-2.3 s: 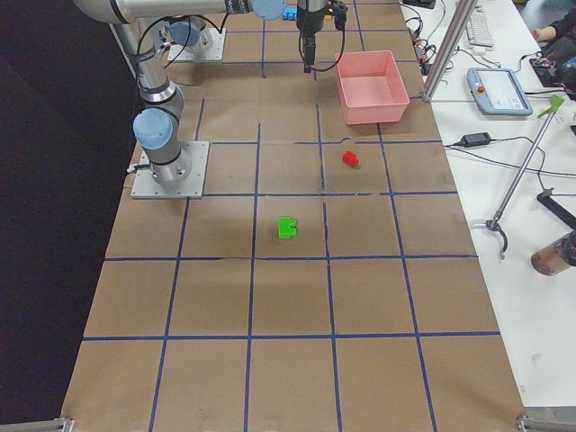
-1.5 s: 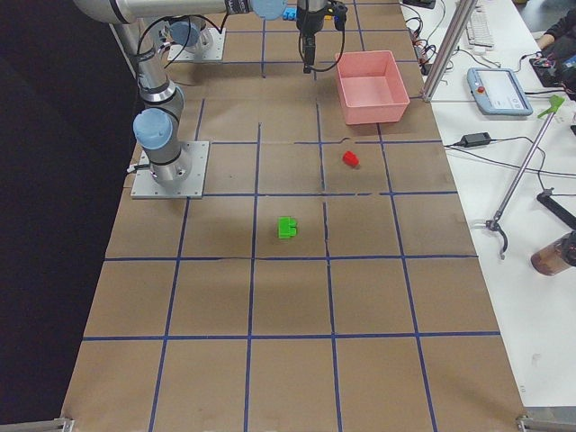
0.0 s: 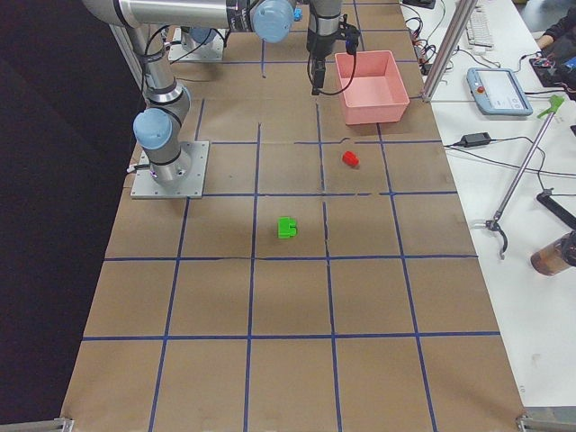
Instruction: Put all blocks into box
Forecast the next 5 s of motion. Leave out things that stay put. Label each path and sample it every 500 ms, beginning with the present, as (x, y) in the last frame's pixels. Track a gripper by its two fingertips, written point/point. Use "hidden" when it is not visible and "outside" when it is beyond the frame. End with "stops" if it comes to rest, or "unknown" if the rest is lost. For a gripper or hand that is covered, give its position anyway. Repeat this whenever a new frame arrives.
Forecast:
green block: (287, 227) (287, 227) (287, 227) (287, 227) (287, 227) (287, 227) (287, 227) (287, 227) (287, 227) (299, 225) (311, 222)
blue block: (291, 13) (291, 13) (291, 13) (291, 13) (291, 13) (291, 13) (291, 13) (294, 11) (297, 8) (324, 20) (350, 31)
robot's left gripper: outside outside outside/(301, 2) (303, 3)/(302, 11) (300, 9)/(298, 17) (298, 12)/(295, 20) (297, 16)/(295, 21) (298, 14)/(296, 19) (305, 10)/(306, 15) (326, 11)/(330, 16) (353, 30)/(360, 34)
robot's right gripper: (314, 73)/(315, 92) (313, 112)/(314, 135) (300, 146)/(301, 172) (300, 183)/(301, 208) (299, 204)/(302, 228) (295, 209)/(298, 233) (291, 213)/(294, 237) (287, 216)/(290, 240) (284, 217)/(286, 238) (286, 221)/(288, 238) (309, 215)/(312, 233)

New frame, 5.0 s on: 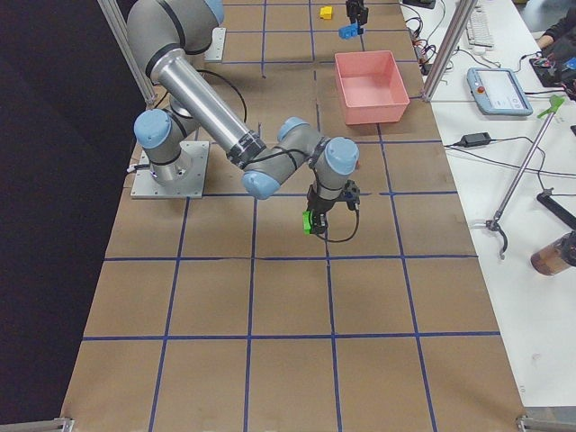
green block: (311, 222) (338, 180) (349, 148) (359, 116) (364, 95) (359, 97) (354, 98) (354, 98) (354, 98) (354, 98) hidden
blue block: (350, 31) (365, 63) (365, 71) (364, 80) (364, 85) (364, 85) (364, 85) (364, 85) (364, 85) (364, 85) hidden
robot's left gripper: (353, 30)/(360, 34) (368, 57)/(376, 62) (366, 57)/(378, 64) (358, 34)/(363, 44) (337, 10)/(336, 19) outside/(320, 4) outside outside/(312, 1) (331, 4)/(315, 4) (331, 9)/(315, 8) (332, 9)/(316, 9)
robot's right gripper: (309, 215)/(312, 233) (335, 176)/(338, 194) (347, 139)/(349, 155) (358, 112)/(361, 127) (365, 83)/(368, 95) (361, 76)/(363, 88) (363, 73)/(366, 89) (369, 69)/(371, 86) (378, 86)/(380, 105) (376, 106)/(376, 125) (368, 120)/(359, 135)

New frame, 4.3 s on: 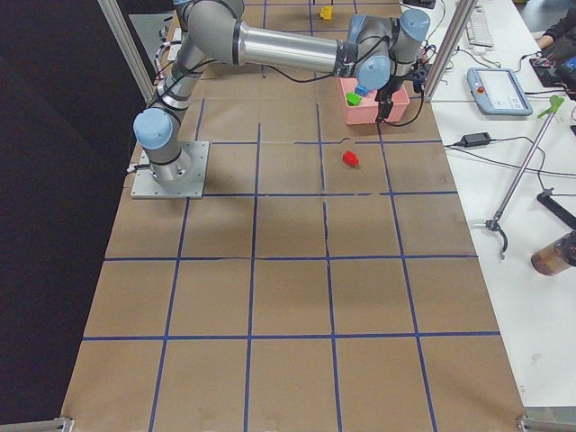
red block: (350, 159) (350, 159) (350, 159) (350, 159) (350, 159) (350, 159) (355, 158) (359, 157) (367, 148) (372, 139) (374, 128)
yellow block: (326, 13) (326, 13) (326, 13) (326, 12) (325, 12) (325, 12) (335, 13) (345, 13) (363, 30) (376, 47) (382, 66)
robot's left gripper: (331, 7)/(315, 7) (332, 9)/(315, 9) (332, 10)/(316, 10) (333, 12)/(317, 12) (333, 14)/(317, 15) (330, 16)/(320, 16) (336, 12)/(325, 13) (349, 15)/(337, 19) (368, 29)/(357, 35) (382, 53)/(372, 60) (381, 55)/(365, 64)
robot's right gripper: (377, 102)/(378, 121) (371, 115)/(365, 132) (365, 131)/(353, 144) (361, 144)/(347, 156) (354, 150)/(340, 161) (351, 154)/(340, 163) (349, 157)/(343, 161) (356, 154)/(350, 159) (364, 145)/(360, 151) (365, 133)/(364, 139) (365, 128)/(364, 135)

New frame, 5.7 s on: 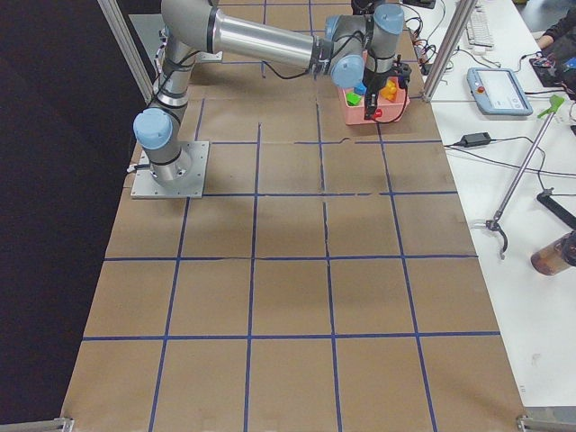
red block: (376, 113) (379, 74) (378, 80) (377, 84) (375, 83) stops
robot's left gripper: (353, 16)/(342, 25) outside/(315, 6) outside/(299, 4) outside/(299, 5) outside/(297, 3) stops
robot's right gripper: (371, 95)/(372, 102) (372, 74)/(372, 81) (372, 73)/(373, 84) (367, 75)/(367, 91) (364, 72)/(363, 89) stops

